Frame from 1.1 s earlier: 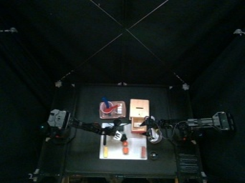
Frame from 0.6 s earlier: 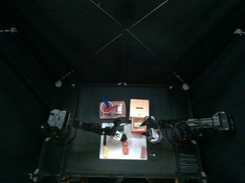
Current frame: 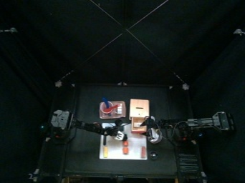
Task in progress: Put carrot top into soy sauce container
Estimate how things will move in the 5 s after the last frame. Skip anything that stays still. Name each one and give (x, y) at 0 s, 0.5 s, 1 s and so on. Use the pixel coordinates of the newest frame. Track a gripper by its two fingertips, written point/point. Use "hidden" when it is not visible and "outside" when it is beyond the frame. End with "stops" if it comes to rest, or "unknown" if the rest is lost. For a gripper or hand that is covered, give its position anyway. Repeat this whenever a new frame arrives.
toy carrot top: (125, 141) (125, 141) (123, 138) (114, 132) (103, 128) (100, 127) (96, 126) stops
robot's left gripper: (124, 136)/(129, 139) (125, 137)/(128, 139) (125, 134)/(127, 137) (116, 128)/(116, 133) (104, 123)/(104, 129) (99, 121)/(99, 126) (96, 120)/(97, 125) (96, 121)/(97, 126) (98, 119)/(99, 126) (98, 121)/(98, 129) (96, 120)/(96, 128)

